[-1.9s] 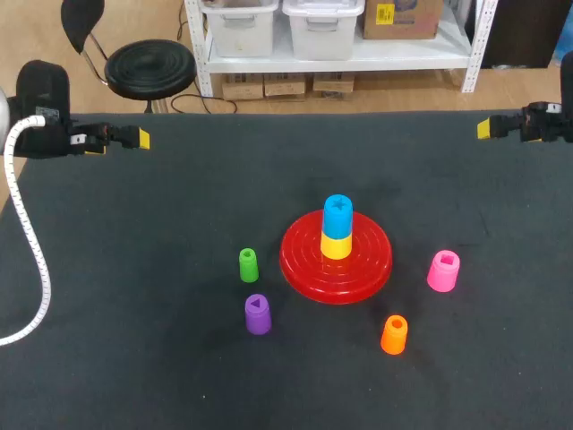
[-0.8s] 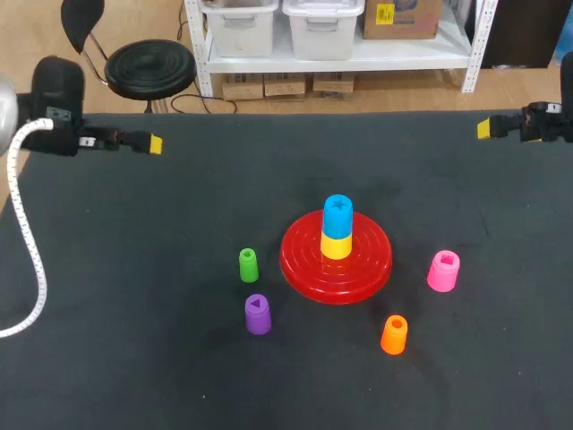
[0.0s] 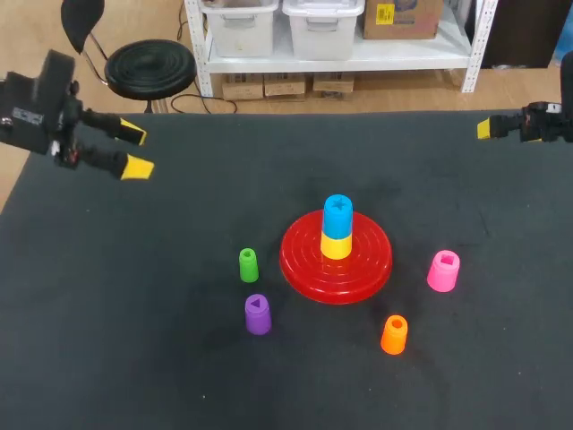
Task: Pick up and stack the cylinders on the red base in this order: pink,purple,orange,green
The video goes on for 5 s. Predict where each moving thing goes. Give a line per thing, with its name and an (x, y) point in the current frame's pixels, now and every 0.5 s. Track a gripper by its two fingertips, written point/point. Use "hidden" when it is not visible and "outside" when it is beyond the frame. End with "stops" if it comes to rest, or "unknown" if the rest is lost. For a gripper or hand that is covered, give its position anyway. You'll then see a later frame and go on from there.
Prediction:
robot's left gripper: (143, 140)/(149, 169) (169, 160)/(162, 209) (183, 172)/(168, 222) (192, 171)/(181, 217) (190, 179)/(179, 229) (188, 183)/(177, 234) stops
robot's right gripper: (482, 133)/(521, 136) (482, 133)/(521, 136) (482, 133)/(521, 135) (482, 133)/(521, 135) (482, 133)/(521, 135) (482, 133)/(521, 135) (485, 129)/(525, 123) (463, 159)/(504, 137) (457, 177)/(502, 146) (460, 212)/(508, 179) (453, 236)/(498, 206)

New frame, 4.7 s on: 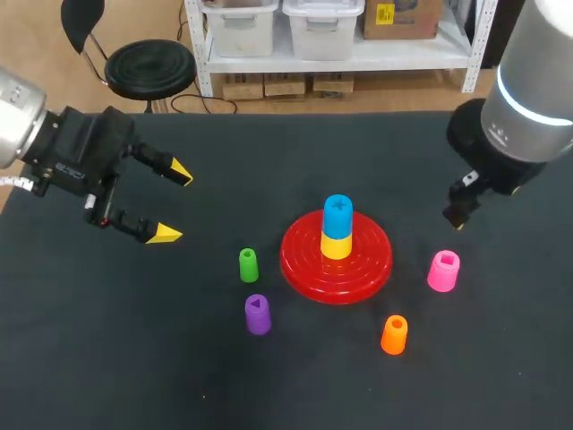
pink cylinder: (443, 271) (443, 271) (443, 271) (443, 271) (443, 271) (443, 271) (443, 271) (445, 270) (450, 256) (456, 234) (446, 208)
robot's right gripper: (459, 222)/(507, 190) (449, 236)/(492, 207) (447, 246)/(491, 217) (440, 260)/(482, 229) (434, 272)/(474, 242) (428, 275)/(468, 246) (427, 276)/(467, 249) (436, 270)/(458, 255) (439, 266)/(456, 255) (446, 238)/(464, 225) (447, 197)/(464, 180)

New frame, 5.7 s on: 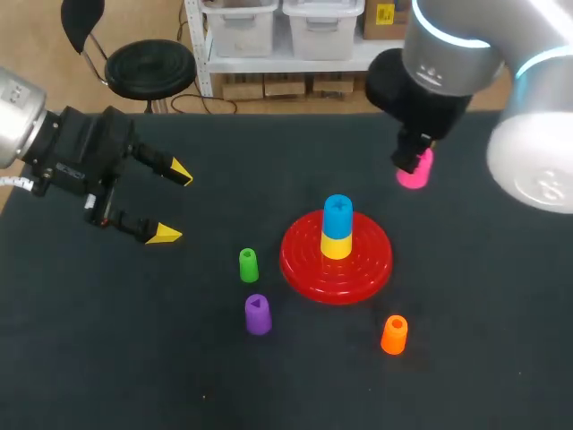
pink cylinder: (415, 168) (388, 169) (365, 178) (353, 184) (348, 185) (344, 186) (341, 188) (340, 190) stops
robot's right gripper: (407, 169)/(421, 150) (383, 171)/(396, 153) (357, 182)/(368, 164) (339, 186)/(350, 169) (336, 187)/(346, 171) (336, 188)/(347, 172) (335, 188)/(345, 172) (335, 191)/(345, 174) stops

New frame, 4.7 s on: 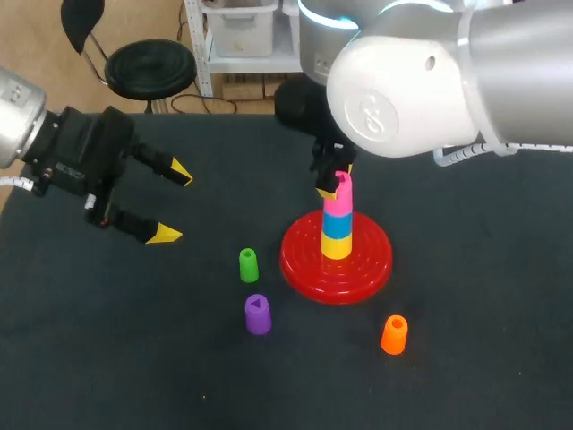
robot's right gripper: (331, 196)/(341, 179) (333, 194)/(344, 177) (326, 196)/(351, 158) (356, 159)/(390, 114) (390, 202)/(425, 156) (401, 248)/(433, 200) (382, 269)/(408, 216) (363, 260)/(392, 208) (341, 282)/(364, 227) (294, 315)/(309, 257) (275, 327)/(290, 270)

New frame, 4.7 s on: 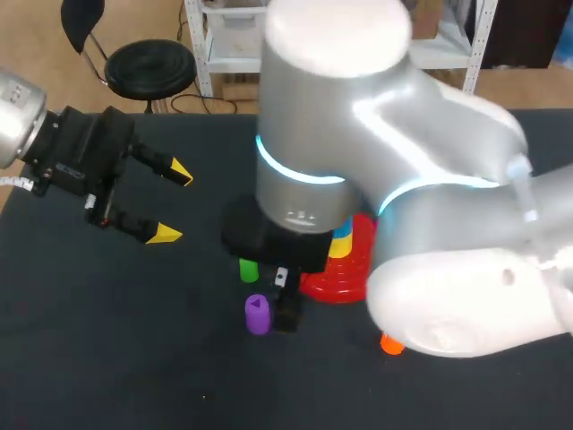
purple cylinder: (258, 314) (258, 314) (258, 314) (258, 314) (258, 314) (258, 314) (258, 314) (258, 314) (262, 305) (272, 280) (293, 218)
robot's right gripper: (286, 323)/(299, 265) (269, 331)/(283, 274) (258, 333)/(271, 278) (255, 334)/(270, 281) (252, 333)/(266, 281) (250, 332)/(264, 281) (250, 334)/(264, 283) (255, 319)/(260, 301) (256, 314)/(262, 296) (266, 293)/(272, 273) (290, 225)/(297, 205)

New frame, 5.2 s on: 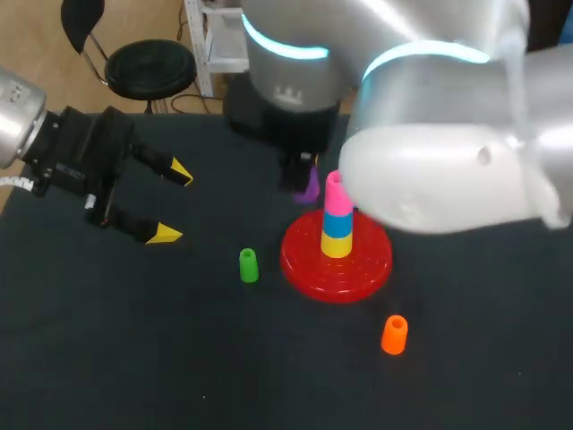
purple cylinder: (305, 183) (331, 151) (345, 152) (342, 161) (338, 161) (338, 165) (339, 167) stops
robot's right gripper: (300, 187)/(308, 166) (327, 154)/(337, 134) (342, 156)/(351, 138) (339, 163)/(347, 147) (336, 162)/(343, 147) (335, 166)/(342, 151) (338, 168)/(345, 153) (337, 169)/(345, 155) (336, 168)/(344, 154) (338, 170)/(347, 154) (335, 164)/(361, 124)

